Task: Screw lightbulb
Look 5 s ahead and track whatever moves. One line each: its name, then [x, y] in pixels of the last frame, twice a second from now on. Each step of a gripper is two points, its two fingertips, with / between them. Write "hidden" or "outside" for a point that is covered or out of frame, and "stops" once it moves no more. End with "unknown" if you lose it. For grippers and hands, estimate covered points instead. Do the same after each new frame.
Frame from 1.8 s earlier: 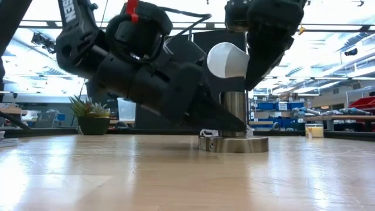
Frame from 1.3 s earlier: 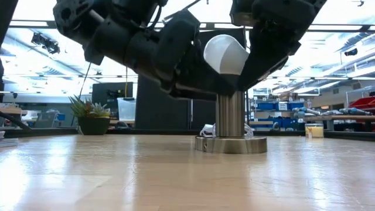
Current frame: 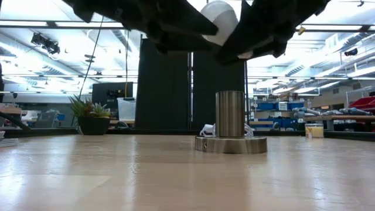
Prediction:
white lightbulb: [225, 28] [215, 7] [213, 2] [219, 3] [226, 4] [244, 21] [245, 35] [240, 42] [234, 49] [230, 55] [227, 57]
robot's left gripper: [211, 51]/[216, 35] [198, 32]/[198, 14] [197, 4]/outside [190, 1]/outside [188, 13]/outside [193, 19]/[200, 1] [215, 31]/[227, 14] [214, 35]/[226, 21] [211, 39]/[222, 26] [205, 23]/[215, 7] [207, 24]/[216, 5]
robot's right gripper: [218, 59]/[222, 63] [201, 33]/[206, 43] [195, 23]/[201, 34] [195, 22]/[200, 34] [206, 28]/[210, 37] [227, 53]/[227, 60] [220, 62]/[219, 68] [217, 75]/[214, 79] [218, 83]/[214, 86] [214, 87]/[208, 89] [213, 90]/[208, 92]

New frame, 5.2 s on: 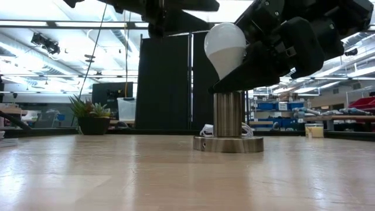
white lightbulb: [226, 58] [222, 60] [220, 62] [220, 62] [222, 64] [225, 67] [231, 72] [237, 78] [238, 65] [243, 36] [244, 16]
brushed metal lamp base: [229, 125] [229, 125] [229, 125] [230, 125] [229, 125] [234, 124] [246, 124] [257, 124] [260, 125] stops
robot's left gripper: [208, 29]/[218, 11] [210, 32]/[220, 14] [210, 33]/[219, 17] [206, 40]/[214, 33] [214, 45]/[222, 39] [214, 50]/[222, 44] [215, 50]/[222, 45] [215, 44]/[223, 41] [210, 29]/[218, 25] [208, 22]/[216, 18] [224, 46]/[232, 39]
robot's right gripper: [214, 90]/[208, 92] [213, 85]/[206, 89] [212, 84]/[206, 89] [211, 82]/[205, 88] [212, 84]/[206, 91] [214, 83]/[206, 91] [217, 79]/[205, 90] [221, 92]/[214, 96] [215, 72]/[212, 77] [230, 19]/[223, 41] outside/[222, 12]

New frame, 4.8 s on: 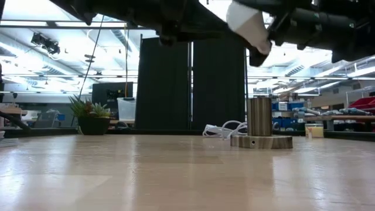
white lightbulb: [248, 25] [240, 6] [238, 0] [239, 0] [241, 0] [244, 0] [247, 11] [252, 36] [254, 56] [258, 69] [266, 74]
brushed metal lamp base: [261, 125] [261, 125] [261, 125] [261, 125] [261, 125] [261, 125] [261, 125] [261, 125] [262, 125] [266, 125] [273, 125]
robot's left gripper: [219, 36]/[226, 29] [231, 51]/[241, 46] [242, 36]/[255, 28] [245, 32]/[257, 24] [250, 28]/[257, 22] [248, 27]/[257, 21] [244, 32]/[252, 27] [243, 34]/[252, 28] [235, 77]/[246, 73] [234, 85]/[245, 83] [234, 86]/[244, 84]
robot's right gripper: [230, 1]/[222, 28] outside/[213, 5] outside/[212, 2] outside/[212, 3] outside/[213, 1] outside/[215, 2] outside/[218, 8] [236, 12]/[225, 36] [246, 43]/[239, 62] [237, 56]/[231, 74] [251, 71]/[241, 88]

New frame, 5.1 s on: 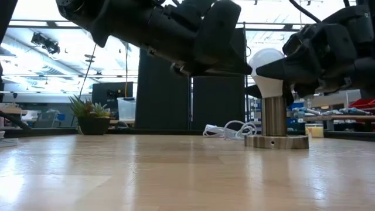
white lightbulb: [268, 76] [268, 76] [268, 76] [270, 75] [272, 73] [275, 72] [271, 75] [268, 76] [265, 75] [247, 74] [235, 71]
brushed metal lamp base: [275, 125] [275, 125] [276, 125] [276, 125] [275, 125] [275, 125] [275, 125] [275, 125] [270, 124] [251, 124] [232, 123]
robot's left gripper: [238, 76]/[249, 74] [239, 73]/[250, 70] [245, 77]/[256, 72] [244, 81]/[254, 77] [237, 77]/[247, 73] [242, 75]/[251, 70] [244, 71]/[253, 66] [244, 69]/[253, 64] [241, 72]/[250, 68] [226, 65]/[235, 61] [214, 69]/[223, 65]
robot's right gripper: [255, 72]/[243, 90] [264, 81]/[250, 96] [278, 102]/[262, 112] [262, 122]/[248, 126] [250, 121]/[239, 125] [256, 100]/[245, 111] [260, 97]/[248, 107] [293, 105]/[273, 115] [306, 111]/[282, 121] [278, 108]/[258, 116] [259, 106]/[244, 112]

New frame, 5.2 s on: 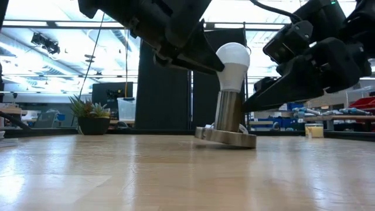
brushed metal lamp base: [227, 122] [234, 125] [234, 125] [234, 125] [234, 125] [234, 125] [234, 125] [234, 125] [234, 125] [234, 125] [238, 125]
robot's left gripper: [214, 73]/[222, 69] [204, 83]/[212, 80] [198, 66]/[205, 63] [172, 102]/[178, 99] [175, 102]/[182, 97] [183, 103]/[188, 97] [182, 106]/[189, 98] [181, 108]/[192, 98] stops
robot's right gripper: [253, 104]/[238, 110] [263, 122]/[247, 124] [283, 101]/[263, 104] [279, 61]/[260, 69] [274, 58]/[255, 71] [259, 45]/[237, 58] [254, 56]/[230, 65] [249, 69]/[226, 78] [232, 68]/[211, 77] [233, 89]/[210, 95] [231, 94]/[214, 97]

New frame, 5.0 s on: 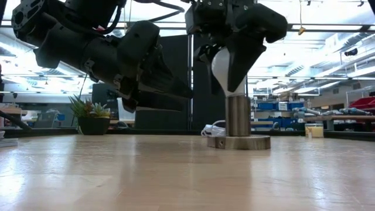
white lightbulb: [231, 74] [237, 75] [242, 69] [244, 64] [246, 71] [247, 74] [248, 73] [252, 70] [265, 65] [270, 59] [267, 62]
brushed metal lamp base: [238, 125] [245, 125] [248, 125] [249, 125] [252, 125] [255, 125] [256, 125] [258, 125] [263, 124] [270, 122] [272, 121]
robot's left gripper: [182, 109]/[192, 97] [188, 100]/[194, 86] [204, 106]/[215, 97] [233, 119]/[255, 115] [236, 119]/[259, 115] [238, 116]/[260, 111] [250, 114]/[266, 114] [252, 118]/[264, 117] [258, 117]/[270, 115] [270, 113]/[280, 108] [270, 114]/[280, 109]
robot's right gripper: [232, 94]/[215, 97] [237, 91]/[222, 95] [241, 74]/[226, 80] [244, 65]/[229, 74] [245, 82]/[231, 89] [240, 75]/[228, 83] [243, 78]/[232, 86] [247, 74]/[235, 84] [269, 70]/[249, 81] [278, 62]/[245, 70] [283, 82]/[247, 87]

